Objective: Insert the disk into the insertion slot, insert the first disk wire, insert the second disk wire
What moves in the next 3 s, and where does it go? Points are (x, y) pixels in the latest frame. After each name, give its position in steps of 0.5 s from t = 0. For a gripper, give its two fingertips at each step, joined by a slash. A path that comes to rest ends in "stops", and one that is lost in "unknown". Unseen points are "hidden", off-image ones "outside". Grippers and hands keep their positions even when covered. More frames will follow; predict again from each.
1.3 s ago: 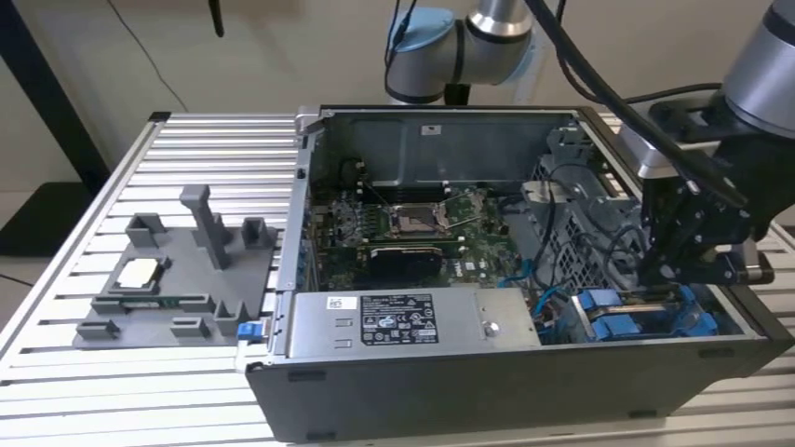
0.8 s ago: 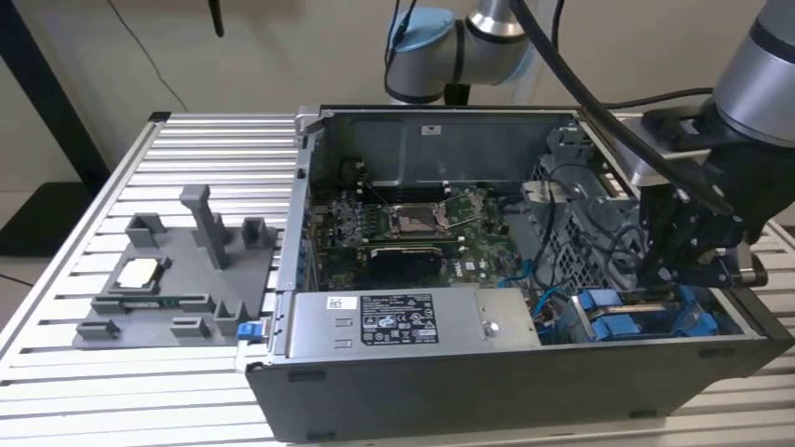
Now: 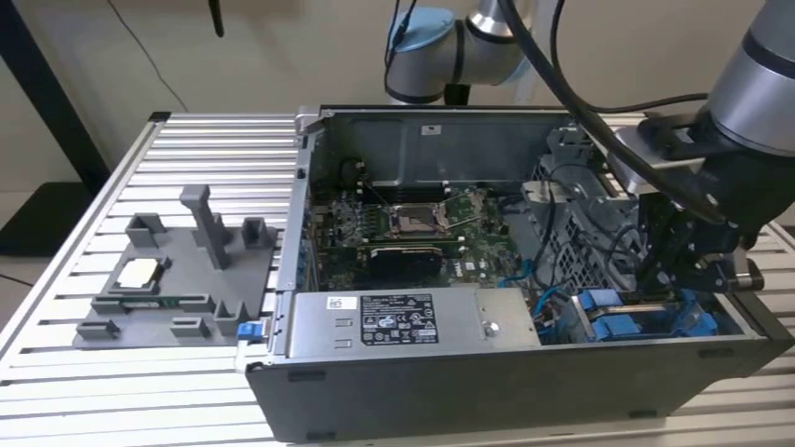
gripper: (647, 279)/(650, 285) (646, 280)/(649, 286) (645, 282)/(648, 287) (642, 285)/(645, 291) (640, 282)/(647, 294) (649, 269)/(657, 281) (661, 253)/(669, 266)

